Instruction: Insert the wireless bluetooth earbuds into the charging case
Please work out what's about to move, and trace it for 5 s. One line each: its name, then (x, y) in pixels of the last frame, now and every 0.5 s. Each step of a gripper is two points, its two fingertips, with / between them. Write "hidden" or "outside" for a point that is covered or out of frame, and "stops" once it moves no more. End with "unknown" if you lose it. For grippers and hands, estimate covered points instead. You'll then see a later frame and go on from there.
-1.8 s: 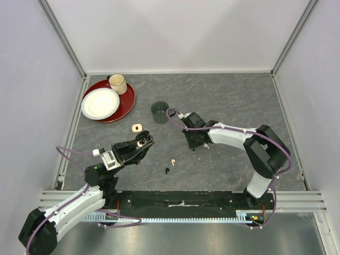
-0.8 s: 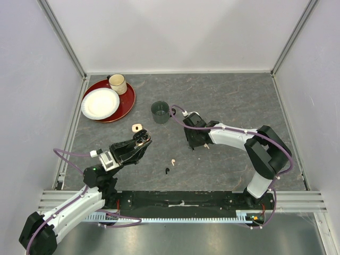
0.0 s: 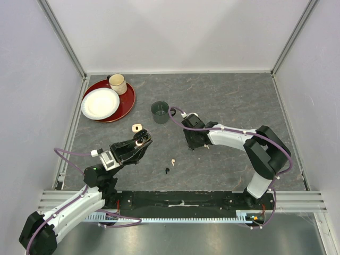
black charging case: (142, 138) (142, 138) (142, 138) (142, 138) (144, 136) (148, 135) (152, 136) stops
black earbud: (193, 149) (193, 149) (193, 149) hidden (183, 125) (173, 123) (159, 132) (153, 137) stops
robot's left gripper: (149, 135)/(152, 139) (149, 135)/(152, 139) (149, 135)/(152, 139) (149, 135)/(152, 139) (150, 133)/(152, 137) (154, 134)/(157, 138) (157, 135)/(160, 139) stops
robot's right gripper: (190, 147)/(194, 145) (190, 146)/(194, 145) (191, 146)/(194, 145) (188, 138)/(190, 137) (185, 125)/(188, 124) (174, 121)/(176, 119) (159, 131)/(161, 128) (152, 137)/(154, 134) (153, 134)/(155, 131) stops

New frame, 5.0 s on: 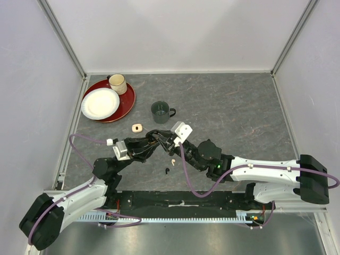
black charging case: (152, 137) (152, 137) (152, 137) (152, 138) (152, 137) (151, 136) (149, 135) (145, 135) (139, 137) (137, 137) (134, 136)
black earbud: (153, 135) (153, 135) (153, 135) (154, 136) (154, 137) (154, 137) (151, 137) (147, 137) (141, 137) (139, 137) (136, 136)
robot's left gripper: (159, 136)/(161, 141) (158, 136)/(160, 141) (158, 137)/(160, 141) (158, 137)/(160, 141) (158, 136)/(160, 140) (157, 136)/(159, 140) (155, 135)/(158, 139) (151, 134)/(153, 138) (145, 134)/(148, 139) (143, 133)/(147, 138) (140, 133)/(143, 137)
robot's right gripper: (154, 133)/(156, 130) (154, 133)/(156, 130) (154, 134)/(156, 131) (154, 134)/(157, 132) (154, 135)/(157, 132) (154, 136)/(156, 134) (151, 139)/(168, 124) (174, 112)/(194, 104) (178, 129)/(193, 127) (168, 155)/(183, 157) (163, 163)/(174, 166)

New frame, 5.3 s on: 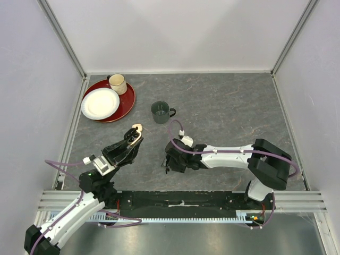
black earbud: (167, 171) (167, 171) (167, 171) (167, 171) (166, 172) (170, 170) (180, 168) (185, 168) hidden hidden hidden
robot's right gripper: (163, 165)/(172, 168) (164, 167)/(171, 169) (165, 166)/(171, 168) (165, 167)/(170, 169) (166, 168)/(170, 169) (169, 166)/(171, 167) (181, 165)/(183, 165) (185, 163)/(188, 164) (184, 164)/(188, 164) (185, 162)/(188, 163) (183, 135)/(185, 135)

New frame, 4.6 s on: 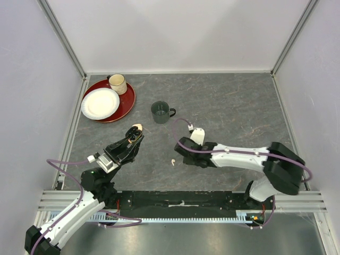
black charging case: (134, 134) (137, 134) (141, 133) (143, 134) (144, 134) stops
black earbud: (137, 133) (140, 133) (143, 134) (146, 134) (147, 135) hidden hidden hidden hidden hidden hidden
black earbud: hidden (176, 131) (173, 126) (162, 128) (148, 134) (143, 137) stops
robot's left gripper: (140, 131)/(143, 135) (142, 130)/(146, 134) (145, 131)/(149, 134) (149, 131)/(152, 135) (149, 132)/(152, 135) (150, 133)/(153, 136) stops
robot's right gripper: (186, 158)/(189, 158) (181, 132)/(183, 132) (175, 120)/(177, 119) (163, 126)/(164, 124) (150, 135)/(151, 132) (144, 136)/(146, 134) (143, 137)/(145, 134) stops

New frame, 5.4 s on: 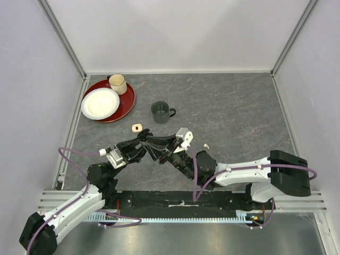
black charging case: (144, 136) (144, 136) (143, 136) (143, 135) (144, 133) (152, 134) (160, 138) (164, 140) (164, 140) (163, 141) (164, 131)
black earbud: hidden hidden (146, 136) (146, 135) (147, 134) (155, 135) (163, 139) hidden hidden hidden hidden
black earbud: (142, 139) (142, 139) (141, 139) (142, 138) (142, 136) (150, 137) (158, 140) hidden hidden hidden hidden
robot's left gripper: (150, 134)/(153, 138) (150, 134)/(153, 138) (149, 134)/(152, 138) (150, 134)/(153, 138) (149, 130)/(152, 135) (156, 131)/(158, 135) (165, 138)/(166, 143) (168, 139)/(170, 144) (168, 139)/(169, 144) (167, 138)/(169, 143) (167, 133)/(169, 137)
robot's right gripper: (142, 141)/(147, 136) (141, 142)/(149, 132) (146, 140)/(157, 127) (155, 122)/(173, 114) (164, 92)/(184, 92) (170, 106)/(188, 106) (170, 113)/(187, 109) (164, 129)/(179, 121) (162, 131)/(176, 121) (163, 135)/(177, 124) (173, 126)/(190, 117)

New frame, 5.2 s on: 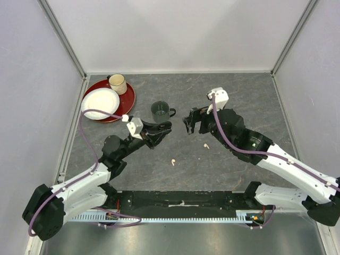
black charging case: (165, 126) (178, 125) (181, 135) (181, 137) stops
robot's left gripper: (169, 125)/(171, 129) (180, 128)/(182, 129) (183, 138)/(185, 137) (184, 139)/(186, 138) (184, 139)/(186, 138) (183, 140)/(185, 138) (181, 140)/(185, 138) (171, 140)/(177, 137) (147, 129)/(161, 127) (122, 127)/(137, 122) (127, 128)/(142, 125)
robot's right gripper: (184, 118)/(203, 112) (199, 111)/(219, 110) (206, 109)/(226, 109) (208, 108)/(228, 108) (208, 108)/(228, 108) (208, 108)/(229, 108) (210, 108)/(230, 108) (210, 108)/(230, 108) (202, 111)/(222, 110) (182, 126)/(198, 118) (182, 123)/(198, 115)

